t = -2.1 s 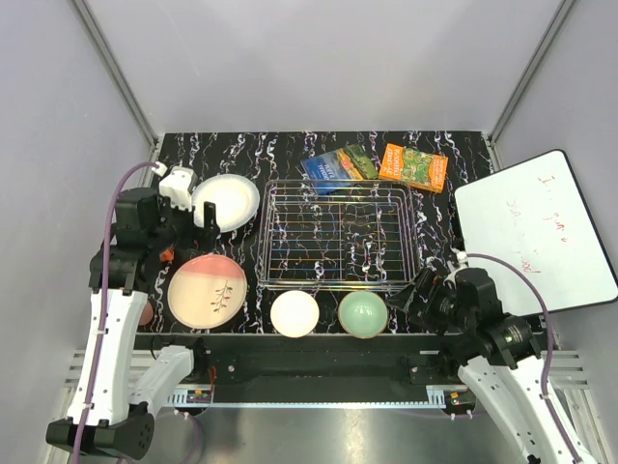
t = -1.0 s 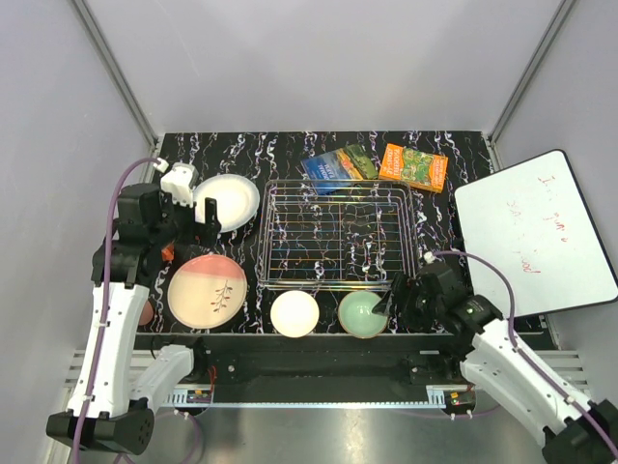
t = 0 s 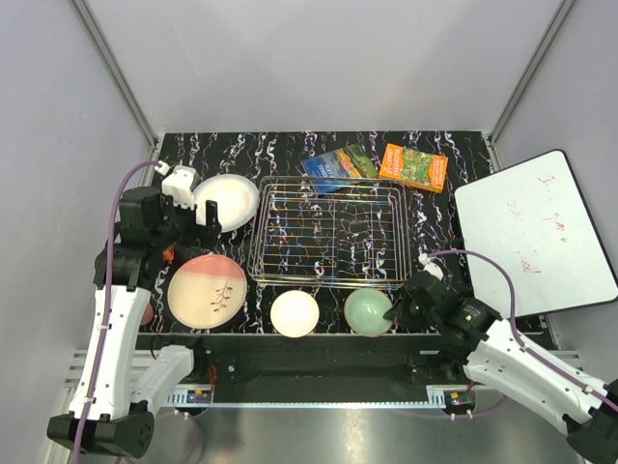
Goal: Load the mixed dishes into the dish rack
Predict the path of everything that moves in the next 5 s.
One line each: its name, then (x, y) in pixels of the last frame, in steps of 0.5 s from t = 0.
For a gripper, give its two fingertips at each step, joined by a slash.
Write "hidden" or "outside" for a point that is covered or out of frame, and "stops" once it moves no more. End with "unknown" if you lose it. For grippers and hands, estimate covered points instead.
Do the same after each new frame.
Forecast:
green bowl: (369, 312) (368, 282) (375, 232) hidden hidden hidden hidden (380, 216) (382, 215) stops
robot's left gripper: (185, 218)/(221, 226) (185, 218)/(221, 226) (185, 221)/(221, 229) (185, 225)/(220, 234) (184, 225)/(219, 234) (184, 225)/(220, 235) (192, 227)/(226, 240) (226, 255)/(250, 281) (262, 274)/(268, 312) (282, 314)/(275, 352) (287, 317)/(277, 353)
robot's right gripper: (387, 317)/(387, 317) (389, 283)/(389, 283) (406, 213)/(406, 213) (408, 188)/(408, 188) (402, 196)/(402, 196) (393, 204)/(399, 201) (377, 212)/(407, 202) (393, 210)/(432, 218) (395, 221)/(433, 230) (405, 220)/(443, 232) (410, 218)/(447, 231)

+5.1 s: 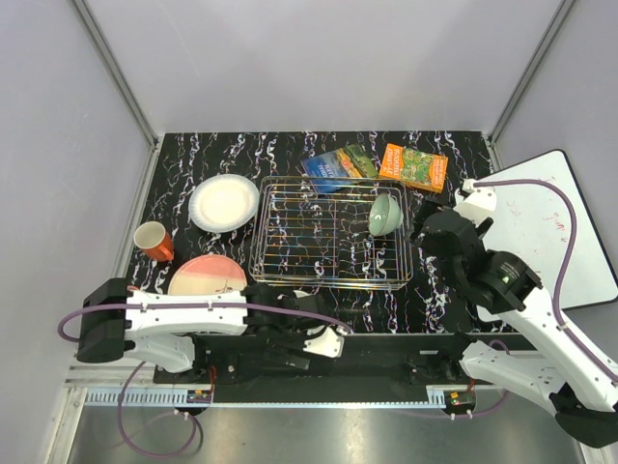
orange bowl with white inside: (295, 313) (295, 313) hidden hidden (390, 227) (409, 246) (398, 246) (386, 252) (387, 258) (388, 258) (386, 253)
robot's left gripper: (292, 315)/(283, 351) (294, 322)/(289, 348) (298, 330)/(298, 330) (343, 322)/(343, 323) (395, 233)/(395, 233) (421, 242)/(421, 242) (399, 242)/(399, 241) (393, 247)/(394, 246) (398, 254)/(408, 245) (393, 249)/(409, 239) (355, 205)/(370, 200)
robot's right gripper: (413, 220)/(448, 233) (413, 220)/(447, 231) (416, 220)/(449, 231) (417, 221)/(448, 231) (440, 219)/(476, 236) (442, 220)/(479, 237) (444, 224)/(481, 241) (442, 227)/(479, 243) (441, 227)/(478, 243) (433, 227)/(470, 243) (402, 241)/(439, 252)

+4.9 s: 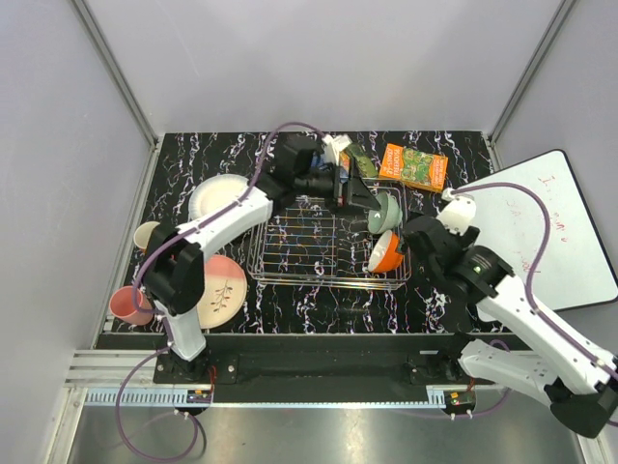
robot's left gripper: (365, 213)/(380, 207) (324, 199)/(344, 200) (221, 149)/(247, 154) (189, 223)/(211, 242) (195, 223)/(211, 246) (203, 223)/(217, 246) (180, 163)/(207, 180) (190, 194)/(211, 195) (188, 196)/(209, 197) (190, 202)/(211, 202) (196, 204)/(210, 204)
robot's right gripper: (408, 237)/(445, 249) (401, 240)/(438, 251) (394, 226)/(425, 235) (396, 230)/(430, 238) (399, 231)/(432, 240) (399, 231)/(432, 240) (397, 231)/(429, 240) stops

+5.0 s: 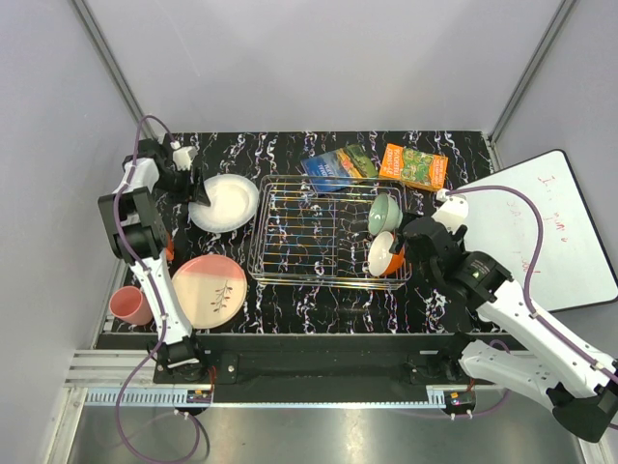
white plate: (224, 203) (225, 206) (225, 213) (221, 209) (218, 184) (246, 186) (290, 192) (324, 184) (343, 183) (351, 183) (350, 179)
robot's left gripper: (195, 204)/(210, 204) (203, 203)/(208, 203) (200, 202)/(204, 202) (201, 192)/(201, 192) (202, 160)/(202, 160) (239, 164)/(239, 164) (295, 182)/(295, 182) (334, 164)/(334, 164) (349, 169)/(349, 169) (356, 169)/(356, 169) (361, 166)/(361, 166)
robot's right gripper: (397, 236)/(430, 245) (398, 236)/(429, 246) (401, 238)/(431, 248) (405, 239)/(433, 249) (406, 240)/(433, 249) (412, 237)/(440, 247) (428, 236)/(456, 247) (422, 242)/(450, 253) (422, 243)/(450, 254) (420, 246)/(447, 256) (417, 247)/(444, 257)

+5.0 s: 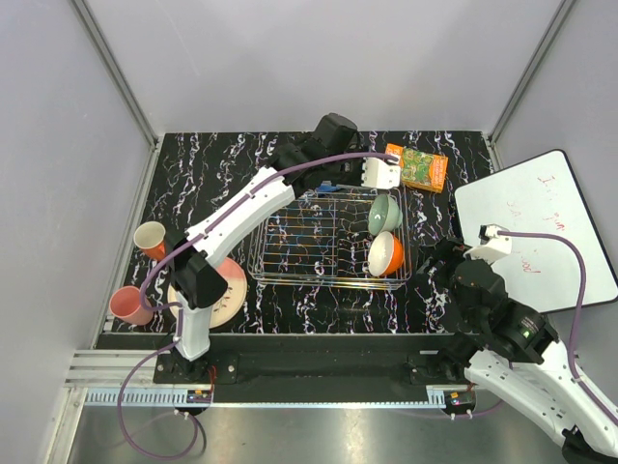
white plate: (350, 179) (350, 185) (350, 189) hidden hidden (365, 189) (361, 185) stops
robot's left gripper: (360, 166)/(360, 166) (360, 172)/(360, 172) (361, 180)/(361, 180) (365, 187)/(365, 187) (370, 165)/(368, 198) (371, 152)/(370, 187) (372, 136)/(373, 171) (352, 150)/(355, 184) (314, 137)/(327, 173) (194, 227)/(220, 250) (166, 267)/(194, 279)
robot's right gripper: (418, 247)/(445, 257) (418, 247)/(445, 257) (418, 247)/(445, 257) (418, 247)/(445, 257) (417, 247)/(444, 257) (417, 246)/(444, 256) (416, 245)/(442, 255) (415, 245)/(441, 255) (415, 245)/(441, 255) (399, 251)/(426, 258) (367, 263)/(394, 264)

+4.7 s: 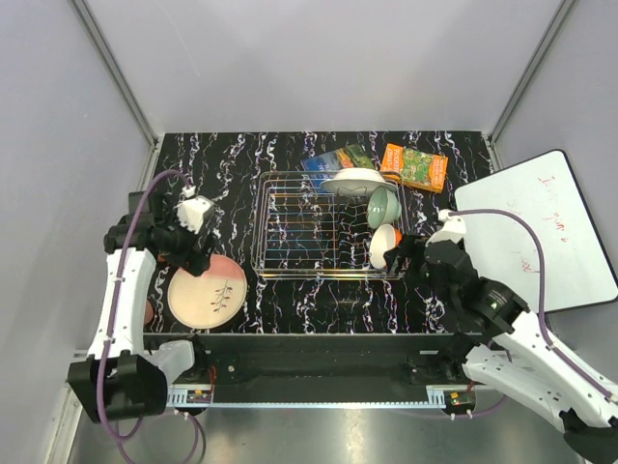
green bowl: (383, 208) (383, 208) (383, 208) (383, 208) (383, 208) (383, 205) (384, 197) (384, 188) stops
orange bowl with white inside: (387, 246) (387, 246) (387, 246) (387, 246) (387, 246) (386, 242) (385, 233) (385, 224) stops
white plate: (358, 182) (358, 182) (358, 182) (358, 182) (358, 182) (359, 179) (360, 171) (360, 163) stops
pink and cream plate: (207, 291) (207, 291) (207, 291) (210, 292) (220, 295) stops
wire dish rack: (333, 225) (333, 225) (333, 225) (333, 225) (333, 225) (332, 221) (332, 213) (333, 205) stops
robot's left gripper: (182, 249)/(210, 266) (168, 272)/(194, 284) (172, 280)/(198, 290) (181, 277)/(204, 288) (199, 269)/(221, 284) (198, 267)/(221, 282) (198, 267)/(220, 282) (200, 266)/(222, 282) (192, 260)/(215, 275) (181, 282)/(203, 296) (184, 297)/(202, 307)
robot's right gripper: (384, 255)/(411, 259) (362, 266)/(388, 265) (333, 292)/(359, 283) (321, 296)/(347, 284) (311, 287)/(339, 276) (312, 287)/(339, 277) (310, 274)/(337, 265) (313, 264)/(339, 257) (300, 273)/(325, 262) (289, 293)/(314, 279) (290, 293)/(315, 279)

